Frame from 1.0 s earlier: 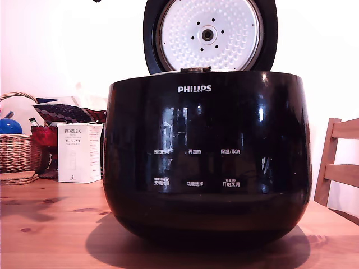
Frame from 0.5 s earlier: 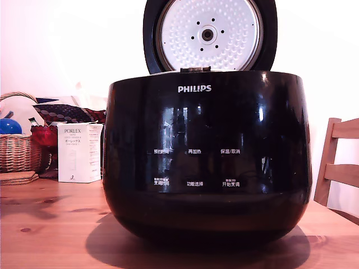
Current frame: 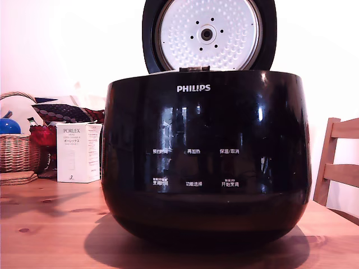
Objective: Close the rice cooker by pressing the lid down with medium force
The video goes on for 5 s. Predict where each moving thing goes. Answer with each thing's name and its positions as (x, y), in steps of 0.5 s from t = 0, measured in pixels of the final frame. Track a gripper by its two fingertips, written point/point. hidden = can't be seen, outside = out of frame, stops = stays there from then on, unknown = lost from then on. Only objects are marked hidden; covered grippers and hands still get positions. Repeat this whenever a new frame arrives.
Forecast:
black robot gripper: outside outside outside outside outside outside outside outside outside (174, 17)/(167, 22) (165, 24)/(157, 29)

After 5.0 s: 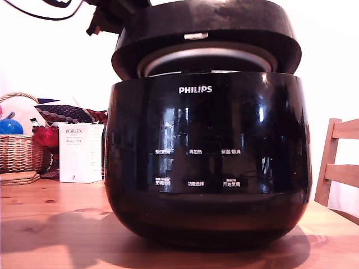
black rice cooker lid: (208, 39) (208, 40) (209, 43) (208, 45) (208, 50) (208, 51) stops
black robot gripper: (165, 24)/(157, 29) (160, 24)/(152, 29) (161, 23)/(153, 28) (170, 20)/(162, 24) (175, 25)/(167, 28) (179, 27)/(171, 30) (180, 28)/(173, 31) (179, 28)/(174, 32) (178, 27)/(174, 32) outside outside

